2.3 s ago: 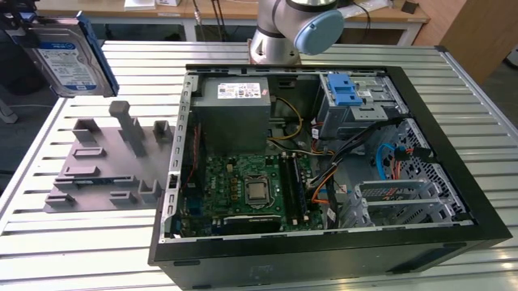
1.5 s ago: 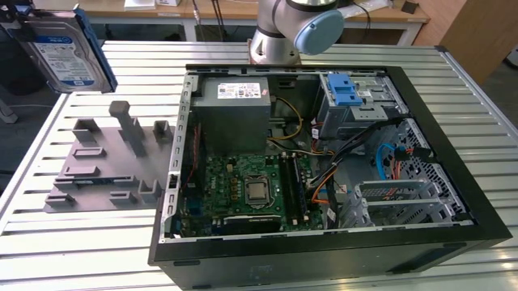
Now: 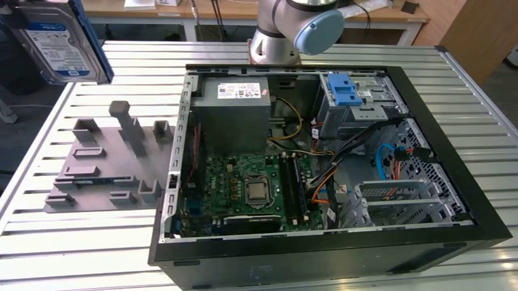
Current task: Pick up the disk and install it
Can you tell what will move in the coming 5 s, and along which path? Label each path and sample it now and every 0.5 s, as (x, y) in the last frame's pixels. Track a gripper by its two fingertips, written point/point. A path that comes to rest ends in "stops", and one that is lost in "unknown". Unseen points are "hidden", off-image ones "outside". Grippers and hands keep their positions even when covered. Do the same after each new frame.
hard disk in blue caddy: (61, 41) (59, 37) (56, 32) (54, 28) (51, 23) (49, 19) (47, 16) (45, 13) (44, 12) (42, 15) (42, 17)
gripper: (32, 20)/(24, 30) (29, 15)/(21, 24) (26, 9)/(18, 19) (23, 3)/(14, 13) outside/(11, 8) outside/(8, 3) outside outside outside outside outside

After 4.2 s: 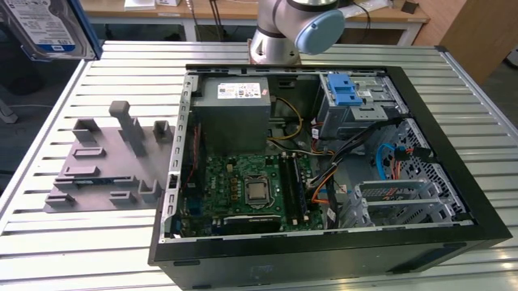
hard disk in blue caddy: (43, 13) (42, 16) (45, 17) (51, 18) (55, 18) (57, 19) (57, 21) (57, 23) (60, 23) (64, 24) (67, 24)
gripper: outside outside outside outside outside outside/(13, 1) outside/(10, 4) outside/(13, 5) outside/(17, 6) outside/(21, 6) outside/(23, 6)

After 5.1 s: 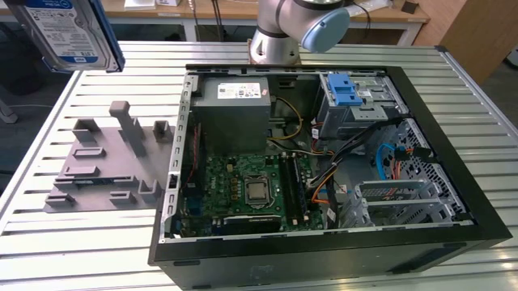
hard disk in blue caddy: (67, 24) (70, 25) (72, 26) (75, 27) (78, 28) (80, 30) (83, 31) (85, 32) (84, 33) stops
gripper: outside/(24, 6) outside/(29, 7) outside/(30, 9) outside/(29, 11) (43, 1)/(34, 12) (48, 2)/(39, 13) (52, 2)/(43, 14) (52, 3)/(43, 15) (51, 5)/(42, 16) stops

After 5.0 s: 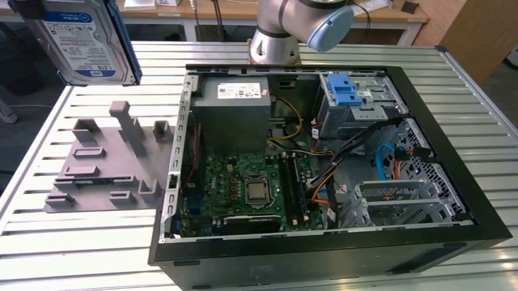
hard disk in blue caddy: (83, 36) (85, 38) (91, 39) (96, 40) (102, 41) (106, 42) (111, 43) (116, 44) (120, 46) (124, 47) (129, 48)
gripper: (49, 8)/(41, 20) (50, 10)/(41, 22) (56, 11)/(48, 23) (63, 12)/(55, 24) (68, 13)/(60, 26) (73, 14)/(66, 27) (78, 15)/(71, 28) (83, 16)/(76, 29) (88, 18)/(81, 30) (93, 19)/(86, 32) (97, 20)/(91, 33)

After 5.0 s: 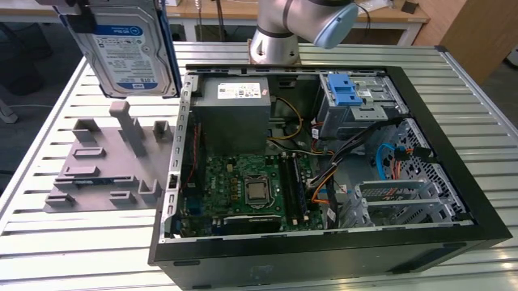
hard disk in blue caddy: (129, 48) (133, 49) (138, 50) (142, 51) (147, 52) (152, 53) (156, 54) (161, 55) (165, 56) (170, 57) (174, 58)
gripper: (97, 20)/(91, 33) (102, 21)/(96, 34) (106, 22)/(100, 35) (111, 23)/(105, 36) (116, 24)/(110, 38) (121, 25)/(115, 39) (125, 27)/(120, 40) (130, 28)/(125, 41) (135, 29)/(130, 43) (140, 30)/(135, 44) (145, 31)/(141, 45)

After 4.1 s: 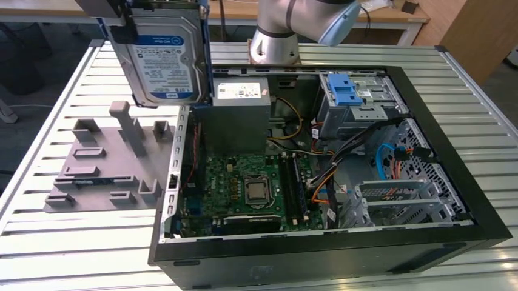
hard disk in blue caddy: (166, 57) (171, 58) (175, 59) (180, 60) (185, 61) (189, 61) (194, 62) (199, 63) (204, 64) (209, 65) (215, 66)
gripper: (136, 29)/(131, 43) (141, 30)/(136, 44) (146, 31)/(142, 45) (151, 32)/(147, 46) (156, 33)/(152, 48) (161, 35)/(157, 49) (166, 36)/(163, 50) (171, 37)/(168, 51) (176, 38)/(173, 52) (181, 39)/(179, 54) (187, 40)/(185, 55)

